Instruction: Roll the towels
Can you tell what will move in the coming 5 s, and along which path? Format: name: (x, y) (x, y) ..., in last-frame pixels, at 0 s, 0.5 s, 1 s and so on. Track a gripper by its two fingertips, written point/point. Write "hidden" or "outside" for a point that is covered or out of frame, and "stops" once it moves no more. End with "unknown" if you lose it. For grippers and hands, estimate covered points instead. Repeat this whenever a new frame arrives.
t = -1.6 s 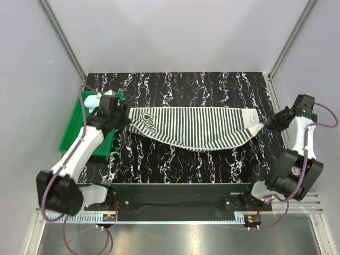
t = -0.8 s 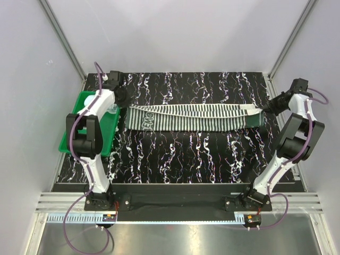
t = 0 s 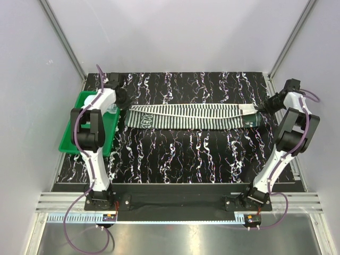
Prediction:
green and white striped towel: (193, 117) (192, 118) (192, 119) (191, 116) (190, 113) (190, 112) (190, 112) (190, 112) (190, 112) (193, 113) (201, 114)
robot's left gripper: (129, 108)/(129, 108) (123, 115)/(123, 115) (124, 113)/(124, 113) (129, 110)/(129, 110) (126, 105)/(132, 101) (119, 92)/(132, 83) (142, 100)/(158, 97) (122, 100)/(141, 100) (116, 112)/(136, 113) stops
robot's right gripper: (257, 110)/(257, 110) (267, 119)/(267, 119) (263, 121)/(263, 121) (260, 112)/(260, 112) (255, 101)/(260, 113) (263, 97)/(270, 110) (250, 121)/(256, 133) (249, 120)/(254, 132) (249, 122)/(253, 131) (253, 123)/(253, 124) (268, 110)/(268, 110)

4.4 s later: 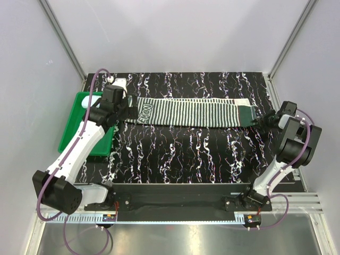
green and white striped towel: (190, 112) (201, 114) (193, 113) (183, 112) (173, 111) (167, 112) (165, 113) (165, 113) (165, 113) (167, 115) (176, 123)
robot's left gripper: (116, 112)/(136, 112) (116, 112)/(136, 112) (116, 112)/(136, 112) (114, 113)/(134, 112) (113, 112)/(132, 112) (110, 112)/(130, 111) (108, 113)/(128, 111) (109, 113)/(128, 112) (112, 117)/(131, 116) (112, 118)/(131, 117) (127, 133)/(144, 132)
robot's right gripper: (252, 122)/(253, 125) (266, 120)/(266, 120) (234, 86)/(234, 86) (180, 88)/(180, 88) (159, 91)/(159, 91) (141, 103)/(142, 103) (137, 113)/(147, 114) (181, 101)/(193, 106) (194, 123)/(204, 126) (193, 126)/(194, 126) (208, 145)/(208, 145)

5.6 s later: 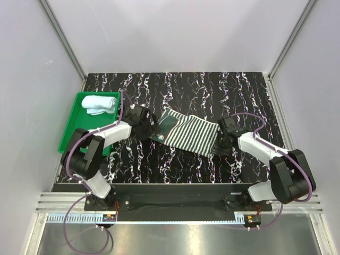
green and white striped towel: (187, 133) (189, 132) (192, 131) (194, 130) (189, 132) (186, 132) stops
robot's left gripper: (147, 138)/(161, 133) (158, 130)/(158, 130) (166, 111)/(167, 111) (168, 102)/(172, 103) (150, 123)/(160, 123) (149, 135)/(158, 134) (147, 134)/(156, 133) (150, 133)/(150, 133) (164, 113)/(164, 113) (163, 108)/(163, 108) (151, 122)/(151, 122)

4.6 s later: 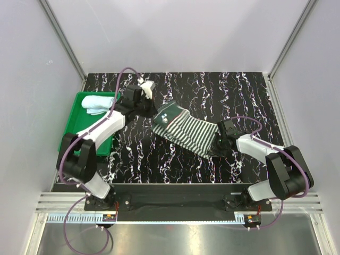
robot's left gripper: (158, 112)/(158, 112) (151, 122)/(151, 122) (143, 110)/(158, 110) (173, 135)/(185, 142) (199, 152)/(209, 162) (199, 160)/(207, 168) (198, 158)/(205, 165) (201, 155)/(208, 162) (204, 157)/(209, 161) (206, 159)/(206, 159) (203, 157)/(203, 157)
robot's right gripper: (208, 155)/(208, 155) (207, 154)/(207, 154) (201, 157)/(212, 162) (222, 125)/(236, 133) (232, 129)/(244, 139) (233, 130)/(245, 140) (233, 131)/(245, 140) (233, 131)/(245, 141) (233, 132)/(245, 141) (234, 133)/(246, 142) (233, 128)/(243, 135)

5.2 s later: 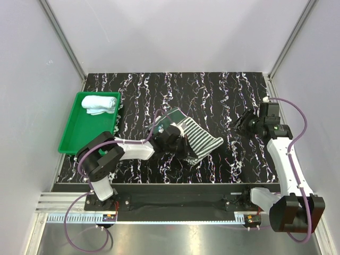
green and white striped towel: (185, 136) (181, 134) (178, 133) (177, 132) (175, 131) (175, 130) (174, 130) (174, 129) (174, 129) (179, 131) (181, 137)
robot's left gripper: (198, 157)/(198, 157) (189, 156)/(189, 156) (187, 155)/(187, 155) (185, 154)/(185, 154) (174, 145)/(179, 144) (191, 155)/(197, 162) (186, 151)/(192, 159) (179, 150)/(186, 157) (185, 152)/(185, 152) (189, 155)/(190, 155) (191, 161)/(191, 161)
robot's right gripper: (230, 127)/(235, 131) (204, 139)/(204, 139) (199, 139)/(199, 139) (195, 139)/(195, 139) (194, 138)/(194, 138) (194, 138)/(194, 138) (194, 138)/(194, 138) (193, 138)/(193, 138) (193, 138)/(193, 138) (200, 114)/(203, 116) (210, 120)/(217, 124)

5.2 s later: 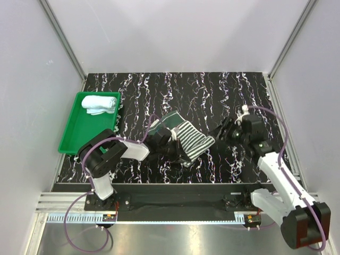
green and white striped towel: (181, 139) (180, 139) (180, 139) (180, 139) (180, 139) (180, 140) (181, 140) (182, 141) (183, 145) (181, 145) (180, 146)
robot's left gripper: (191, 161)/(191, 161) (191, 161)/(192, 161) (191, 161)/(192, 161) (174, 155)/(187, 155) (191, 153)/(202, 165) (191, 158)/(199, 169) (194, 162)/(194, 163) (193, 162)/(193, 162) (191, 159)/(191, 159) (184, 161)/(185, 161) (178, 161)/(183, 158)
robot's right gripper: (209, 133)/(217, 138) (201, 148)/(210, 154) (198, 150)/(198, 150) (199, 146)/(199, 146) (201, 149)/(202, 149) (202, 150)/(202, 150) (202, 150)/(202, 151) (211, 134)/(222, 138) (210, 126)/(212, 127) (193, 143)/(193, 144) (188, 145)/(188, 145)

